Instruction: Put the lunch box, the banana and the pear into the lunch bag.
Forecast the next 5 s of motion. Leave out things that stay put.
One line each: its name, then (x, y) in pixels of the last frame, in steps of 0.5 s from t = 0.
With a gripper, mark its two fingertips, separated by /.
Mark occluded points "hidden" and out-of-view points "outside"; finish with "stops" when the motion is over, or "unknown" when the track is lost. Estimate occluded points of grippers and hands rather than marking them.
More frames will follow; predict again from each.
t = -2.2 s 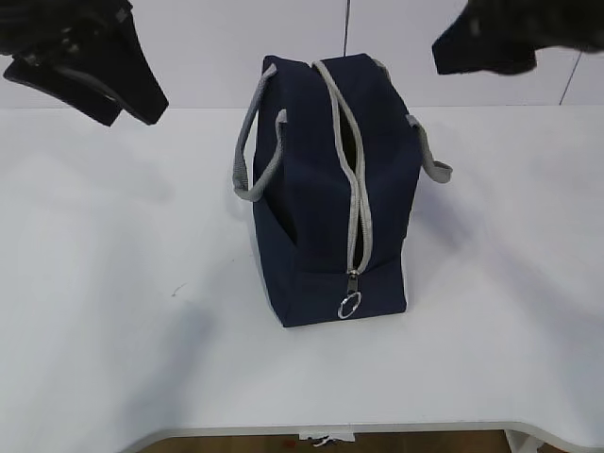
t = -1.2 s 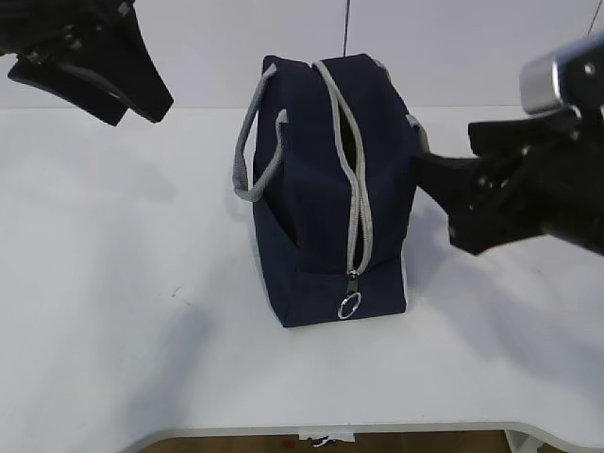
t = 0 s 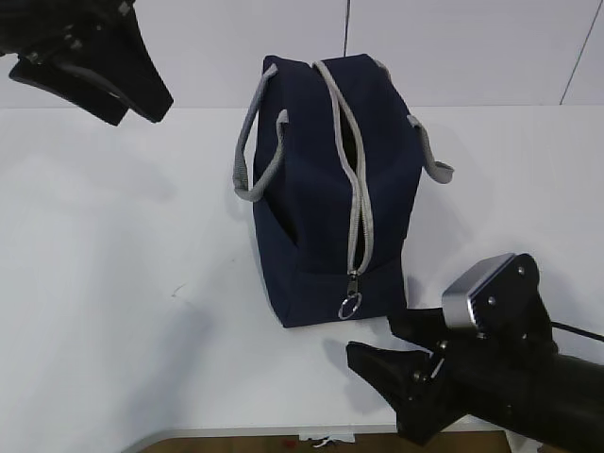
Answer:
robot's right gripper: (354, 357)/(389, 326) (327, 337)/(361, 308) (316, 330)/(349, 300) (325, 327)/(353, 303) (333, 323)/(348, 310) (339, 315)/(352, 305) (343, 317)/(354, 309) (349, 315)/(349, 315) (356, 308)/(356, 308) (364, 281)/(364, 281) (371, 251)/(371, 251)

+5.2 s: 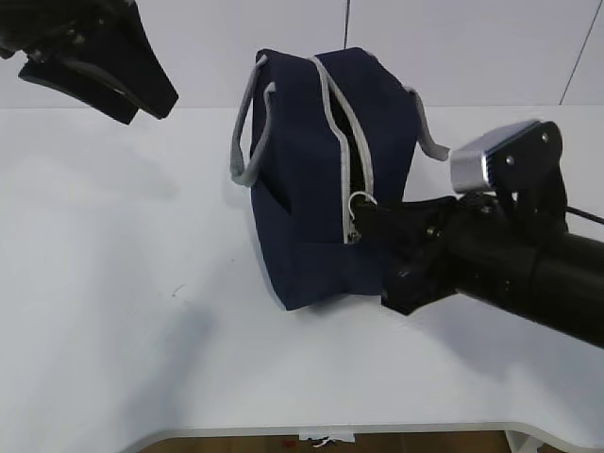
navy lunch bag with gray handles: (329, 175) (321, 168) (313, 152) (307, 137) (304, 135) (299, 139) (290, 158) (281, 177) stops
robot's left gripper: (136, 112)/(167, 107) (136, 112)/(167, 107) (136, 113)/(168, 108) (150, 132)/(182, 134) (212, 107)/(249, 105) (253, 119)/(257, 119) (220, 161)/(220, 161) (197, 196)/(197, 196) (191, 166)/(199, 171) (216, 103)/(241, 110) (245, 95)/(264, 99)
robot's right gripper: (362, 220)/(362, 220) (336, 135)/(336, 135) (327, 33)/(327, 33) outside outside outside outside outside (341, 3)/(341, 3) stops

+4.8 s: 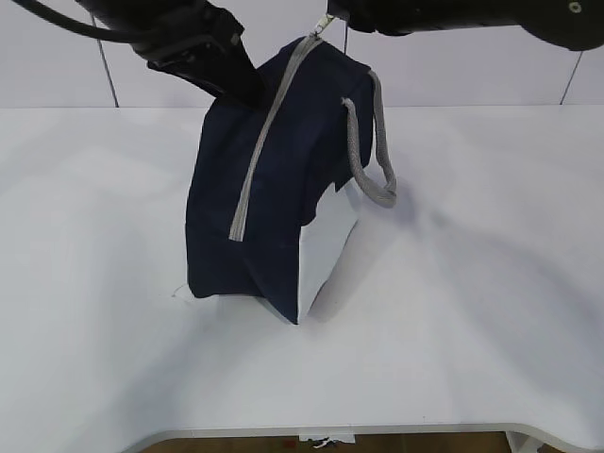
navy lunch bag with gray handles: (282, 178) (280, 179) (257, 184) (234, 189) (227, 191) (224, 193) (221, 195) (220, 196) (217, 195) (209, 196) (202, 191)
robot's left gripper: (233, 90)/(253, 94) (253, 103)/(254, 103) (207, 118)/(207, 119) (177, 107)/(177, 107) (169, 101)/(169, 101) (154, 74)/(173, 86) (213, 52)/(239, 63) (247, 59)/(272, 69) (261, 88)/(268, 91) (248, 83)/(249, 84) (234, 55)/(236, 56)
robot's right gripper: (340, 3)/(340, 3) (340, 4)/(340, 4) (338, 29)/(338, 29) (363, 56)/(363, 56) (367, 91)/(367, 91) (359, 83)/(359, 83) (352, 74)/(352, 74) (352, 74)/(352, 74) (352, 74)/(352, 74) (349, 71)/(349, 71) (345, 88)/(345, 88)

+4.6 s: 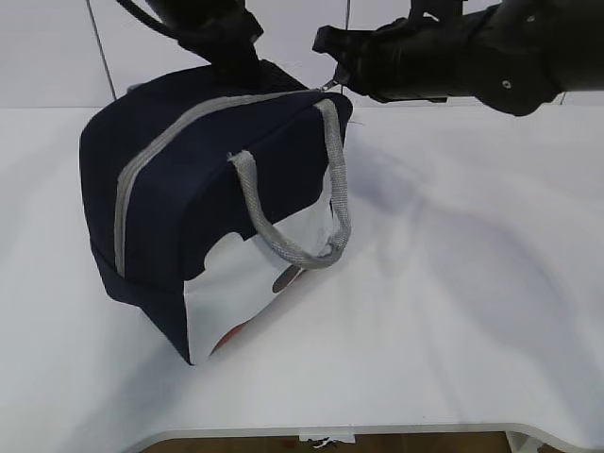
navy lunch bag with gray handles: (208, 196) (200, 190) (193, 183) (190, 184) (191, 191) (190, 192) (187, 193) (179, 195) stops
robot's left gripper: (246, 78)/(247, 78) (232, 53)/(234, 54) (230, 54)/(232, 55) (230, 54)/(231, 55) (236, 75)/(238, 76) (236, 75)/(237, 76) (222, 75)/(224, 76) (203, 72)/(227, 78) (182, 29)/(217, 35) (106, 19)/(145, 28) (19, 22)/(60, 31)
robot's right gripper: (348, 74)/(348, 74) (344, 97)/(344, 97) (336, 123)/(336, 123) (336, 122)/(336, 122) (337, 125)/(354, 129) (371, 81)/(401, 78) (444, 103)/(479, 87) (486, 137)/(525, 120) (482, 163)/(521, 147) (451, 188)/(489, 175) (430, 177)/(469, 168)

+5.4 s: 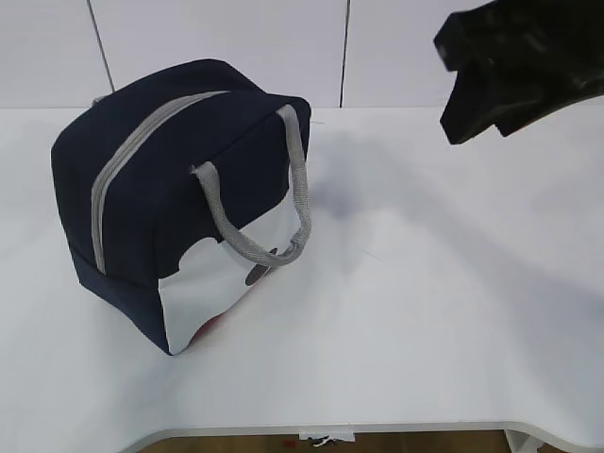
robot's right gripper: (450, 132)/(493, 125) (542, 75)/(588, 71) outside outside stops

